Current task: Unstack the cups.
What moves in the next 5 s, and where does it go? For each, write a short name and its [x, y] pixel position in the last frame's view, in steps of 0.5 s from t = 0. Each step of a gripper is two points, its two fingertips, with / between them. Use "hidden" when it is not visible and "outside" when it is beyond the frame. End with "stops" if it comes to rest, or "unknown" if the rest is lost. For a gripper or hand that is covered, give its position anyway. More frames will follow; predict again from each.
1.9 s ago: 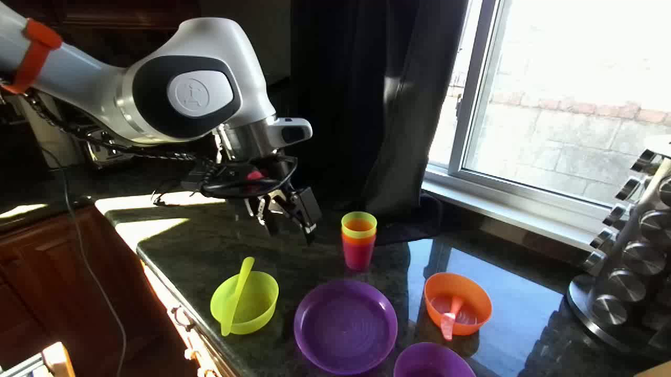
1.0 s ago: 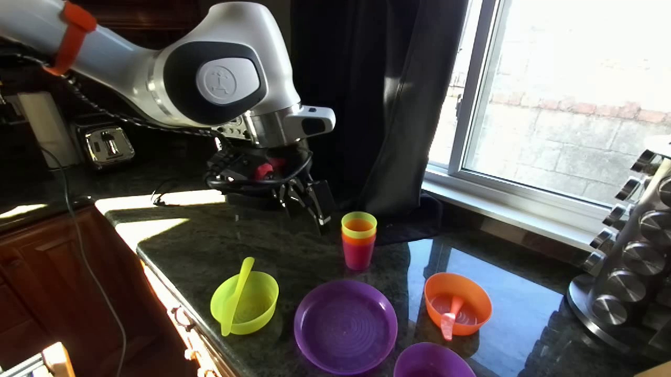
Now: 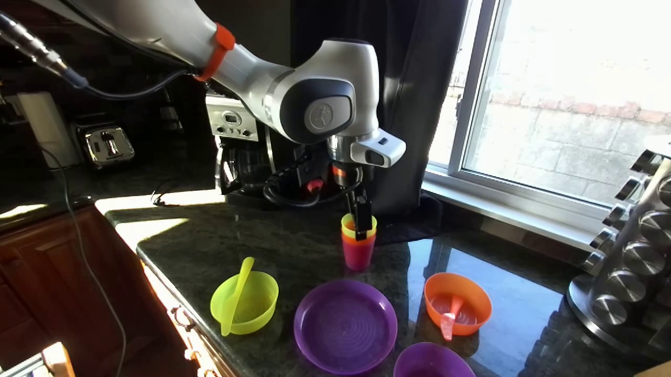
lime green cup: [359, 235] [359, 235] [361, 231] [363, 226] [358, 217] [342, 205] [327, 193] [318, 196] [312, 209] [308, 221] [308, 224]
gripper: [362, 239]/[351, 213] [367, 240]/[360, 219] [367, 234]/[365, 228] [368, 230]/[368, 229] [370, 217]/[370, 216] [378, 184]/[378, 183] [351, 179]/[351, 178] [313, 196]/[312, 195] [315, 209]/[314, 208] [318, 220]/[317, 220] [320, 226]/[315, 221]

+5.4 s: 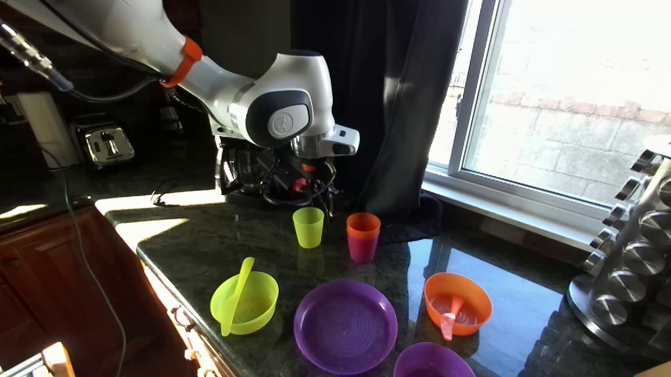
orange cup: [363, 236] [363, 236] [363, 236] [363, 236] [363, 236] [363, 236] [363, 236] [363, 234] [363, 227] [363, 220] [360, 217]
purple cup: [363, 242] [363, 242] [363, 242] [363, 242] [363, 242] [363, 242] [363, 242] [363, 241] [363, 234] [363, 227] [360, 224]
gripper: [332, 220]/[318, 207] [353, 210]/[333, 189] [362, 227]/[348, 203] [367, 236]/[355, 211] [371, 241]/[359, 217] [372, 243]/[361, 219] [371, 243]/[362, 224] [369, 240]/[366, 233] [369, 235]/[369, 234] [368, 224]/[368, 223] [366, 215]/[366, 214]

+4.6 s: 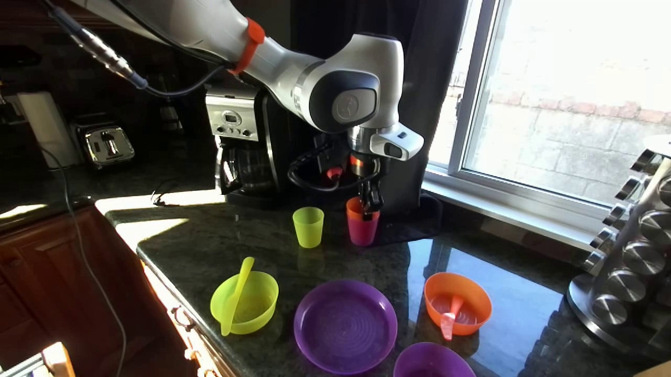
orange cup: [363, 219] [360, 217] [357, 215] [354, 218] [353, 224] [351, 231] stops
purple cup: [363, 225] [360, 223] [357, 222] [354, 225] [352, 231] stops
gripper: [368, 221]/[367, 220] [365, 216]/[365, 214] [361, 216]/[361, 215] [360, 218]/[359, 217] [357, 228]/[356, 227] [359, 227]/[357, 223] [360, 223]/[359, 220] [366, 231]/[357, 214] [365, 237]/[355, 217] [360, 234]/[357, 229] [359, 231]/[358, 230]

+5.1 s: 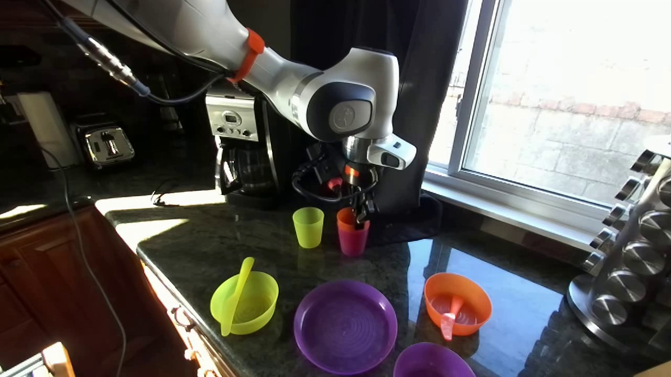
gripper: [359, 229]/[359, 228] [361, 222]/[361, 221] [361, 221]/[361, 221] [366, 228]/[360, 217] [372, 241]/[359, 217] [367, 246]/[359, 232] [363, 239]/[363, 238] [363, 239]/[363, 238] [364, 240]/[363, 237] [364, 239]/[364, 238] [365, 230]/[364, 229]

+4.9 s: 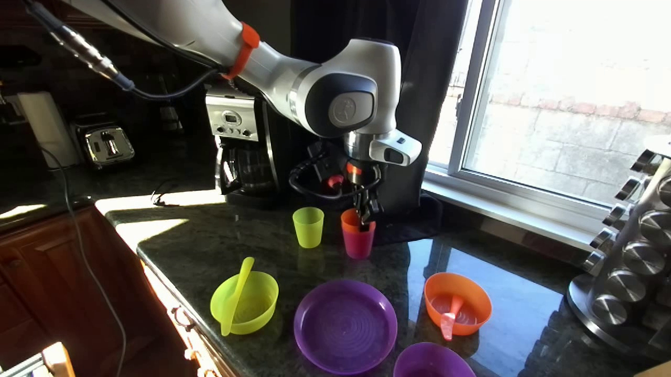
orange cup: [359, 231] [358, 231] [357, 235] [356, 239] [355, 237] [356, 229] [360, 212] [376, 191] [397, 205] [398, 230] [403, 245]
gripper: [364, 231]/[364, 230] [364, 231]/[363, 230] [363, 236]/[362, 234] [362, 237]/[361, 235] [362, 237]/[362, 236] [362, 228]/[362, 227] [365, 210]/[365, 209] [380, 184]/[379, 183] [406, 206]/[405, 205] [408, 232]/[407, 231] [412, 247]/[412, 246]

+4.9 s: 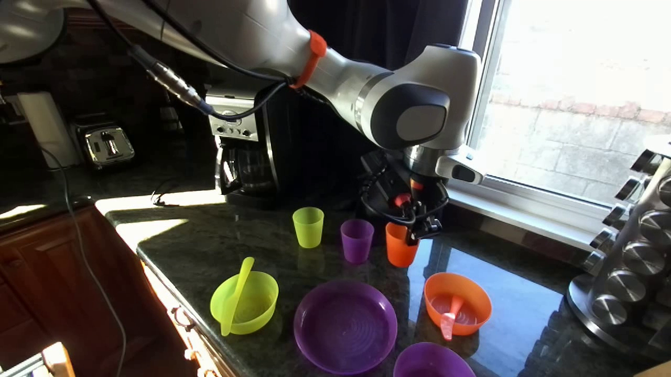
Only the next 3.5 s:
orange cup: [403, 244] [405, 253] [407, 258] stops
gripper: [412, 245]/[411, 244] [414, 255]/[413, 254] [419, 258]/[412, 248] [421, 232]/[403, 208] [401, 209]/[375, 187] [382, 201]/[347, 184] [368, 199]/[330, 184] [367, 200]/[329, 184]

